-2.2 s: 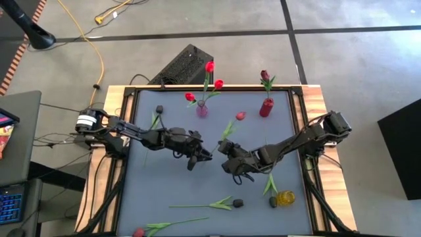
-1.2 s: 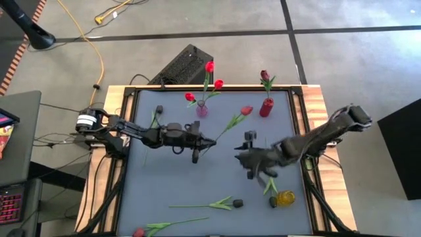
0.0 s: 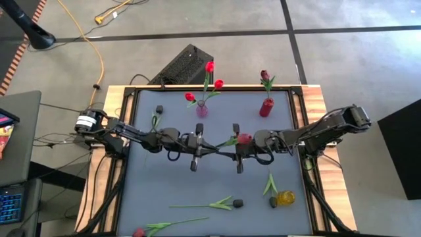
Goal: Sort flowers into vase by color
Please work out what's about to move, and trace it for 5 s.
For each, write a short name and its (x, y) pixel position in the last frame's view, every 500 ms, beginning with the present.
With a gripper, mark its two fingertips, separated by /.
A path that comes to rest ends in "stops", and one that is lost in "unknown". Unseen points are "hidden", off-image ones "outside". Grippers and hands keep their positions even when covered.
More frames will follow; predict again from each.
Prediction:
dark red tulip: (234, 142) (242, 141) (271, 115) (297, 87) (292, 80) (285, 79) (280, 80) (277, 81) stops
robot's left gripper: (219, 151)/(219, 151) (219, 148)/(219, 148) (215, 135)/(217, 143) (215, 136)/(216, 143) (214, 137)/(216, 144) (214, 137)/(215, 145) (214, 137)/(215, 145) (213, 140)/(214, 147) (197, 147)/(197, 154) (192, 178)/(189, 185) (178, 203)/(175, 211)
robot's right gripper: (216, 152)/(215, 145) (218, 147)/(218, 147) (259, 113)/(259, 113) (280, 94)/(280, 94) (278, 89)/(278, 89) (274, 90)/(275, 89) (272, 92)/(273, 91) (275, 96)/(281, 93) (273, 104)/(282, 99) (264, 123)/(270, 117) (258, 137)/(261, 130)

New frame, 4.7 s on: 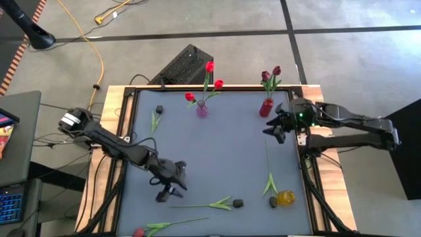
dark red tulip: (160, 226) (160, 226) (160, 226) (160, 226) (161, 221) (169, 196) (177, 170) (188, 158) (196, 157) stops
robot's left gripper: (186, 190)/(183, 197) (175, 210)/(172, 218) (174, 216)/(172, 224) (176, 218)/(174, 226) (174, 221)/(174, 223) (176, 199)/(176, 199) (193, 162)/(193, 162) (207, 148)/(207, 148) (210, 145)/(210, 145) stops
robot's right gripper: (263, 131)/(267, 124) (254, 145)/(257, 137) (247, 161)/(249, 151) (247, 167)/(248, 157) (247, 167)/(248, 156) (245, 164)/(246, 153) (241, 150)/(239, 137) (237, 142)/(233, 132) (225, 133)/(222, 126) (223, 130)/(221, 126) (221, 129)/(220, 127)

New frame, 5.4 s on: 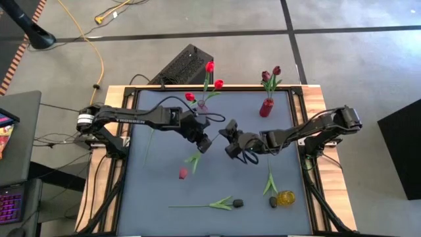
dark red tulip: (195, 159) (209, 160) (256, 113) (268, 82) (275, 79) (279, 76) (276, 77) (274, 78) (271, 79) (269, 81) (265, 86)
robot's left gripper: (210, 142)/(210, 143) (206, 126)/(209, 132) (207, 135)/(209, 143) (207, 138)/(208, 146) (208, 141)/(208, 150) stops
robot's right gripper: (220, 131)/(219, 131) (231, 141)/(231, 140) (256, 115)/(256, 115) (265, 95)/(266, 95) (272, 91)/(272, 91) (270, 93)/(270, 93) (268, 93)/(268, 92) (269, 93)/(269, 92) (268, 93)/(269, 92) stops

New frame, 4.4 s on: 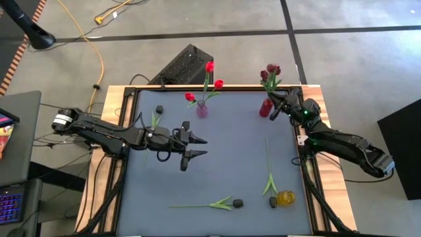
dark red tulip: (270, 80) (266, 85) (264, 88) stops
robot's left gripper: (207, 143)/(207, 152) (207, 144)/(207, 152) (206, 146)/(206, 154) (207, 147)/(206, 155) (205, 153)/(204, 161) (204, 156)/(202, 164) (204, 155)/(202, 163) (204, 152)/(203, 160) (204, 149)/(204, 157) stops
robot's right gripper: (268, 93)/(270, 92) (267, 95)/(271, 90) (264, 99)/(270, 93) (265, 102)/(270, 96) (271, 105)/(275, 97) (271, 133)/(270, 124) (270, 169)/(263, 163) (273, 169)/(266, 167) (271, 171)/(267, 170) (265, 170)/(265, 170) (267, 174)/(267, 174)

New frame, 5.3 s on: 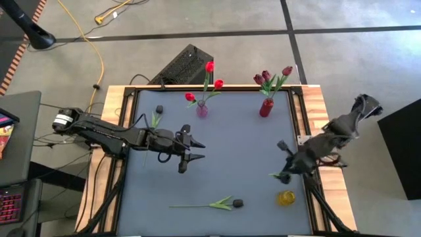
black tulip: (284, 176) (301, 172) (303, 177) (304, 181) (301, 184) (294, 186) (291, 185) (291, 186) (278, 190) stops
robot's left gripper: (205, 148)/(205, 156) (205, 148)/(205, 156) (205, 148)/(205, 156) (205, 148)/(205, 156) (205, 148)/(205, 156) (205, 148)/(205, 156) (206, 149)/(206, 157) (206, 149)/(206, 157) (207, 148)/(207, 156) (207, 168)/(205, 177) (218, 201)/(216, 209)
robot's right gripper: (278, 177)/(278, 177) (295, 178)/(295, 178) (300, 186)/(300, 186) (300, 190)/(300, 189) (298, 191)/(298, 191) (294, 192)/(293, 191) (293, 191)/(291, 189) (293, 190)/(291, 188) (300, 195)/(295, 189) (310, 199)/(304, 192) (311, 199)/(306, 193)

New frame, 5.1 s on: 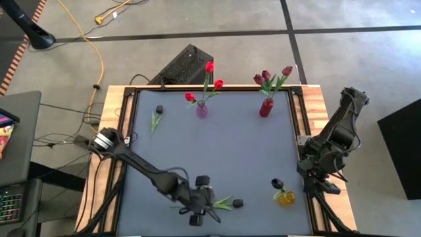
black tulip: (218, 205) (218, 205) (218, 205) (227, 178) (240, 159) (252, 178) (254, 213) (266, 211) (278, 208) (289, 206) (287, 205)
robot's left gripper: (214, 202)/(213, 210) (209, 203)/(208, 210) (208, 203)/(207, 204) (220, 181)/(220, 181) (231, 160)/(231, 160) (244, 184)/(244, 184) (255, 212)/(255, 212) (279, 223)/(279, 223) (283, 216)/(283, 216) (286, 210)/(286, 210) (282, 214)/(282, 214)
robot's right gripper: (311, 199)/(306, 193) (310, 197)/(305, 190) (310, 196)/(305, 190) (310, 196)/(305, 190) (307, 194)/(302, 188) (308, 193)/(303, 186) (308, 190)/(304, 183) (308, 190)/(304, 184) (308, 190)/(304, 184) (308, 190)/(303, 184) (312, 196)/(305, 190)

